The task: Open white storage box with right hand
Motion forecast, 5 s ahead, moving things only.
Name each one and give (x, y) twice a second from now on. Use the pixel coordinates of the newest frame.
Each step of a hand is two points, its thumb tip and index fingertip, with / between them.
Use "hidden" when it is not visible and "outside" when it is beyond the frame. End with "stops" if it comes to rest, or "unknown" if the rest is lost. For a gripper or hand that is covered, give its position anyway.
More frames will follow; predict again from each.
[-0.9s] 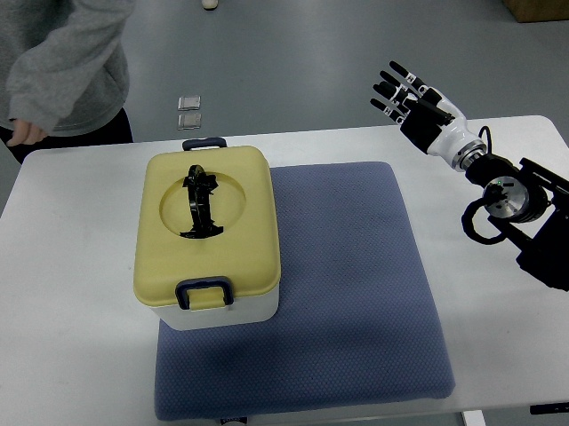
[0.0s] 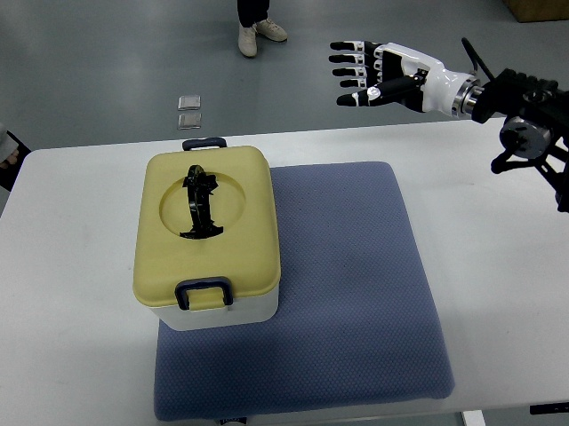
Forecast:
yellow lid with black handle: (207, 222) (207, 222) (207, 222) (207, 222) (207, 222) (207, 222) (211, 217) (227, 196) (243, 175) (303, 163) (338, 195)
white and black robot hand: (369, 94)/(331, 45) (315, 155)/(257, 106) (269, 169)/(195, 132) (237, 181)/(160, 146) (228, 191)/(153, 159) (220, 201)/(147, 172) (217, 201)/(149, 177) (235, 165)/(184, 152) (253, 130)/(219, 128) (317, 109)/(289, 116) (349, 152)/(324, 157)

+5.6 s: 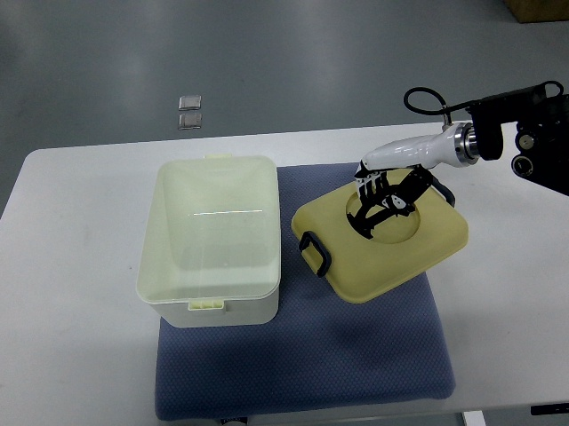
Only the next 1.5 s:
yellow lid with black handle: (380, 233) (371, 239) (362, 245) (357, 248)
white and black robot hand: (388, 204)/(365, 205) (371, 195)/(346, 171) (355, 186)/(327, 136) (345, 180)/(315, 115)

